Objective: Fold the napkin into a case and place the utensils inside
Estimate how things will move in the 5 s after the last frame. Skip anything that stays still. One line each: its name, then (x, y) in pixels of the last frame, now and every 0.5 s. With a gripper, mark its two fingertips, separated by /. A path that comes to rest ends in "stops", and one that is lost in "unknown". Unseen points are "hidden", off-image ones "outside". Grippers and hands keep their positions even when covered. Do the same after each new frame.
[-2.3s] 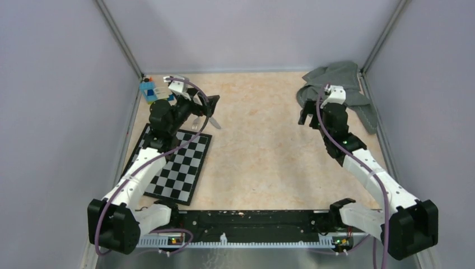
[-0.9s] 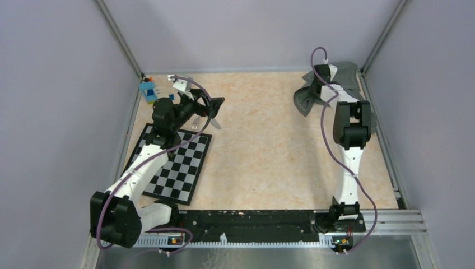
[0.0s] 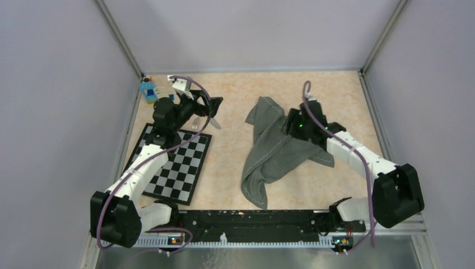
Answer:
grey-green cloth napkin: (281, 150) (281, 150) (281, 150) (281, 150) (278, 152) (268, 153) (255, 154) (250, 153) (253, 150) (260, 148) (251, 161)
robot's left gripper: (204, 91)/(221, 97) (233, 99)/(246, 106) (281, 129)/(296, 138) (285, 128)/(299, 134) (284, 134)/(294, 138) (260, 135)/(260, 135) (224, 125)/(224, 125) (209, 131)/(209, 131) (212, 132)/(212, 132) (229, 117)/(229, 117) (216, 138)/(216, 138)
robot's right gripper: (282, 131)/(293, 134) (304, 132)/(315, 137) (323, 150)/(338, 160) (326, 150)/(339, 161) (325, 151)/(339, 162) (302, 157)/(309, 159) (266, 181)/(276, 178) (265, 119)/(278, 119) (267, 127)/(267, 127) (262, 121)/(262, 121) (261, 134)/(273, 131)

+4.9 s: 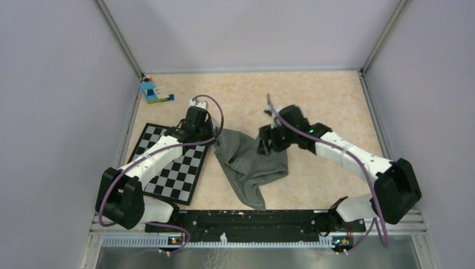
grey-green cloth napkin: (251, 161) (251, 162) (251, 165) (248, 170) (245, 165) (244, 158) (251, 144) (258, 130) (278, 120) (281, 123) (282, 124)
robot's left gripper: (216, 139)/(216, 139) (218, 140)/(218, 140) (207, 134)/(207, 134) (204, 135)/(204, 135) (204, 135)/(204, 135) (196, 126)/(196, 126) (190, 103)/(190, 103) (193, 79)/(193, 79) (222, 87)/(237, 89) (235, 117)/(250, 115) (252, 171)/(266, 166)
robot's right gripper: (257, 153)/(268, 148) (255, 144)/(262, 143) (284, 163)/(284, 164) (250, 168)/(262, 158) (239, 186)/(244, 173) (247, 166)/(247, 166) (269, 119)/(269, 119) (299, 76)/(299, 76) (301, 98)/(313, 98) (299, 125)/(315, 129) (302, 156)/(316, 163)

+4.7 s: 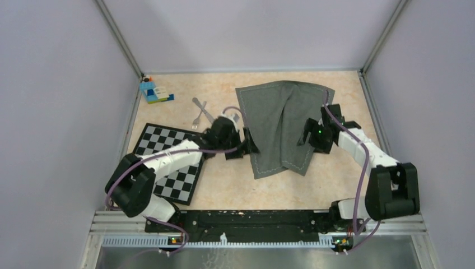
grey-green cloth napkin: (282, 124) (282, 124) (284, 126) (289, 134) (290, 139) (290, 140) (285, 133) (282, 128) stops
robot's left gripper: (244, 155)/(259, 151) (256, 171)/(270, 166) (256, 166)/(257, 165) (241, 169)/(242, 169) (239, 157)/(258, 159) (251, 124)/(267, 120) (246, 119)/(261, 111) (240, 110)/(253, 103) (240, 102)/(252, 101) (231, 116)/(245, 121) (228, 119)/(241, 123)
robot's right gripper: (299, 144)/(313, 151) (301, 159)/(314, 165) (310, 162)/(310, 162) (351, 158)/(356, 161) (321, 126)/(338, 134) (309, 95)/(324, 101) (308, 88)/(321, 94) (300, 80)/(312, 86) (312, 101)/(329, 110) (337, 175)/(347, 184) (339, 168)/(348, 177)

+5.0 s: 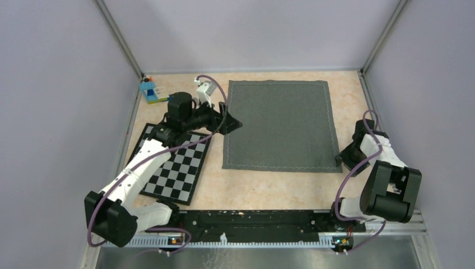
grey-green cloth napkin: (281, 127) (281, 127) (282, 128) (283, 129) (283, 129) (283, 128) (282, 128) (281, 128) (292, 130) (288, 139) (284, 138)
robot's left gripper: (227, 119)/(241, 123) (226, 119)/(238, 123) (227, 120)/(238, 123) (226, 140)/(243, 136) (224, 170)/(235, 162) (224, 171)/(232, 164) (223, 172)/(231, 164) (227, 168)/(227, 168) (233, 134)/(233, 134) (213, 80)/(213, 80) (230, 81)/(230, 81)
robot's right gripper: (339, 167)/(348, 176) (335, 165)/(343, 173) (337, 166)/(341, 170) (338, 168)/(338, 168) (338, 168)/(338, 168) (336, 166)/(336, 166) (336, 166)/(336, 166) (336, 166)/(336, 166) (354, 130)/(355, 131) (394, 93)/(395, 93) (338, 92)/(338, 92)

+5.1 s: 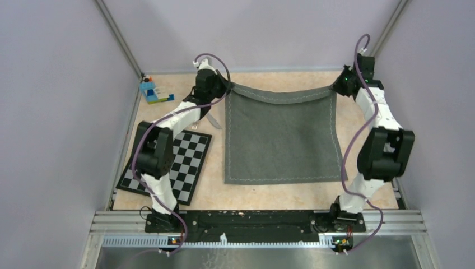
robot's left gripper: (234, 84)/(234, 84) (243, 85)/(243, 85) (241, 114)/(241, 114) (240, 153)/(240, 153) (241, 157)/(241, 157) (240, 161)/(240, 161) (240, 163)/(240, 163) (239, 163)/(239, 163) (231, 166)/(239, 163) (236, 161)/(247, 158) (234, 159)/(246, 155)
robot's right gripper: (331, 88)/(331, 88) (326, 88)/(326, 88) (333, 113)/(333, 113) (341, 138)/(342, 138) (340, 144)/(340, 144) (340, 145)/(340, 145) (340, 146)/(340, 146) (339, 147)/(340, 147) (337, 144)/(350, 151) (325, 136)/(338, 144) (327, 147)/(339, 154)

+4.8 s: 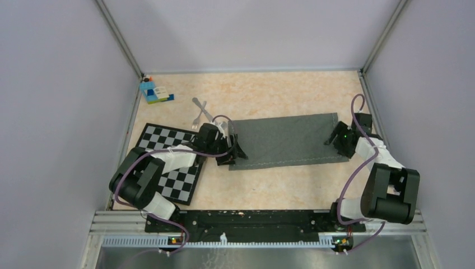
robot's left gripper: (235, 162)/(247, 157) (232, 152)/(246, 149) (244, 122)/(254, 116) (237, 116)/(247, 110) (239, 115)/(249, 109) (234, 112)/(244, 106) (240, 104)/(251, 99) (245, 118)/(256, 113) (243, 123)/(256, 119) (245, 113)/(259, 113) (240, 118)/(252, 122)
robot's right gripper: (326, 144)/(338, 152) (317, 129)/(332, 136) (312, 107)/(320, 116) (321, 103)/(326, 111) (321, 102)/(326, 110) (325, 104)/(330, 112) (299, 94)/(308, 99) (308, 118)/(312, 126) (310, 118)/(319, 126) (331, 128)/(347, 132) (332, 132)/(344, 133)

